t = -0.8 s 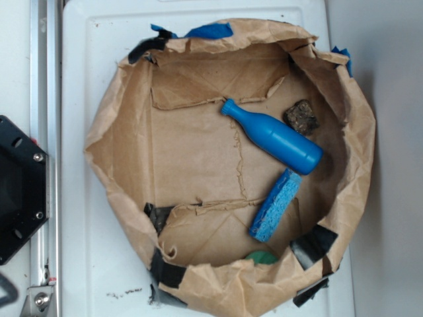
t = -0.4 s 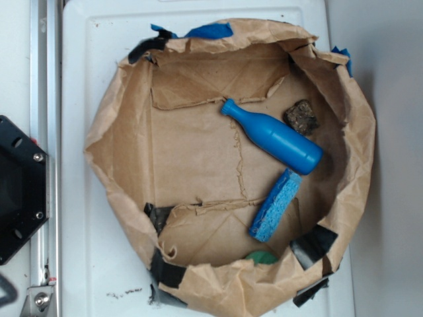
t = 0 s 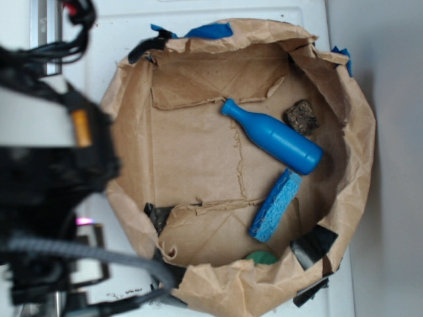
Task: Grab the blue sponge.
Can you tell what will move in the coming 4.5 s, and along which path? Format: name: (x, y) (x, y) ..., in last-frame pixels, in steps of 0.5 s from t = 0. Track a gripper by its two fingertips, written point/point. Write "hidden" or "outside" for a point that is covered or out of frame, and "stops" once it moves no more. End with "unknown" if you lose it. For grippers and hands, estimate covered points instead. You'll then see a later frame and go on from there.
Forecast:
blue sponge: (275, 205) (275, 205) (275, 205) (275, 205) (275, 205) (275, 205) (275, 205) (268, 201) (234, 174) (208, 152)
robot's right gripper: (81, 149)/(91, 257) (134, 170)/(169, 256) (170, 162)/(217, 225) (208, 151)/(251, 207) (231, 161)/(272, 212) (254, 192)/(295, 242) (261, 197)/(299, 242) (263, 209)/(289, 242) (239, 166)/(255, 211) (221, 145)/(224, 198)

